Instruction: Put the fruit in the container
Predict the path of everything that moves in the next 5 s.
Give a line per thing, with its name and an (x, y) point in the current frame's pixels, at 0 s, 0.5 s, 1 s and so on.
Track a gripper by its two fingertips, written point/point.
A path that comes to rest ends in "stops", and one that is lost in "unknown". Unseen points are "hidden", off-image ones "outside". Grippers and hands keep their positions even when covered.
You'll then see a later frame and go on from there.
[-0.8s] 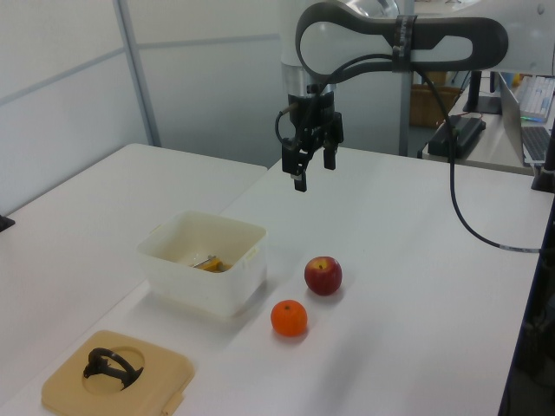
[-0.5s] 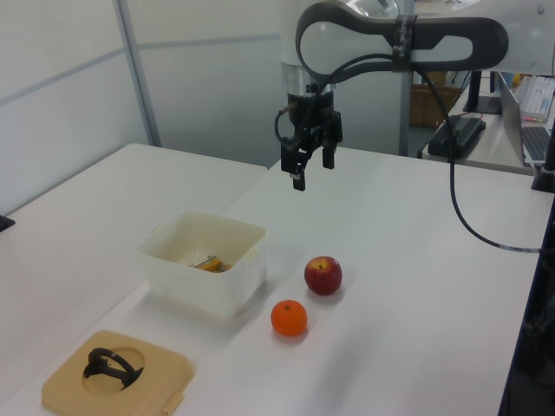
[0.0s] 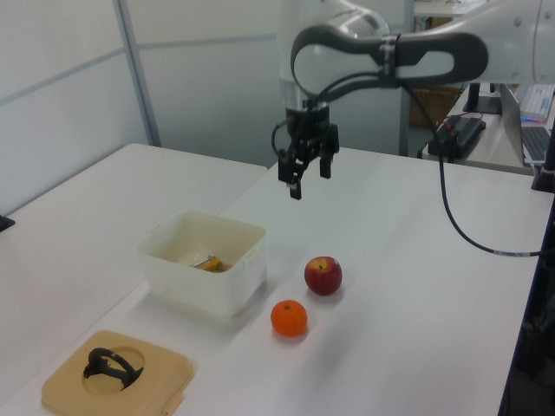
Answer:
red apple: (323, 276) (323, 276) (323, 276) (322, 273) (293, 201) (231, 203) (206, 241) (197, 248) (193, 247) stops
orange: (289, 318) (289, 318) (289, 318) (289, 318) (289, 318) (289, 318) (289, 318) (289, 318) (289, 318) (288, 316) (275, 283)
gripper: (324, 179)/(297, 198) (330, 229)/(309, 253) (337, 257)/(319, 283) (334, 263)/(319, 286) (310, 180)/(290, 201) (238, 197)/(217, 217) (247, 201)/(219, 220) (297, 236)/(277, 260) (305, 290)/(288, 318) (300, 307)/(283, 335) (290, 282)/(275, 305)

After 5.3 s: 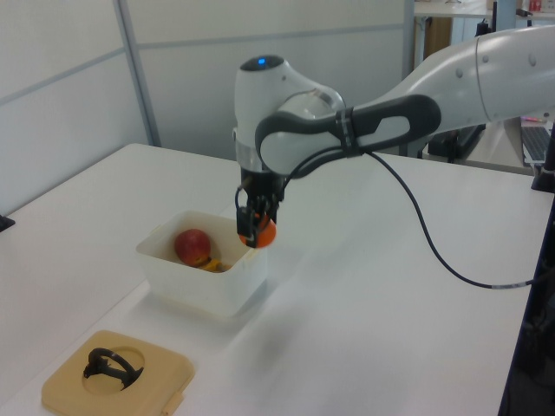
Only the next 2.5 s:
orange: (258, 231) (204, 211) (223, 250) (243, 263) stops
gripper: (269, 223)/(251, 244) (218, 207)/(195, 223) (223, 207)/(194, 222) (287, 197)/(257, 218) (318, 187)/(289, 210) (325, 173)/(295, 195)

